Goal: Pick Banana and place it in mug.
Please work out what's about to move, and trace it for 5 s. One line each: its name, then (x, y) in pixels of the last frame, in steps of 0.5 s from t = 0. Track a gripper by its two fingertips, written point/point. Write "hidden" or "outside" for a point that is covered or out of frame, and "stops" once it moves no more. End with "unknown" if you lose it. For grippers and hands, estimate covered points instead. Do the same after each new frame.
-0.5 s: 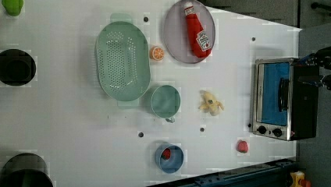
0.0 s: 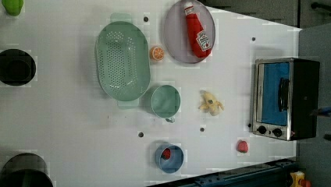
yellow peeled toy banana: (210, 103) (210, 103) (210, 103) (210, 103) (210, 103) (212, 104) (229, 108) (252, 110) (239, 112) (194, 119) (176, 114)
black robot gripper: (311, 113)/(324, 136) (269, 112)/(279, 123) (228, 110)/(235, 109) (213, 106)/(220, 104) (207, 102)/(214, 102) (210, 103)/(214, 102) (227, 106)/(231, 106) (249, 107)/(254, 106) (236, 109)/(241, 108) (192, 116)/(197, 115) (174, 112)/(180, 111)

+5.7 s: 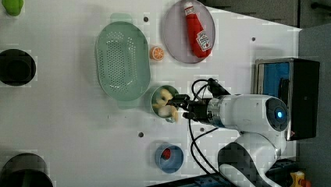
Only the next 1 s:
black robot gripper: (166, 103)/(173, 101) (204, 95)/(217, 104) (239, 87)/(258, 107)

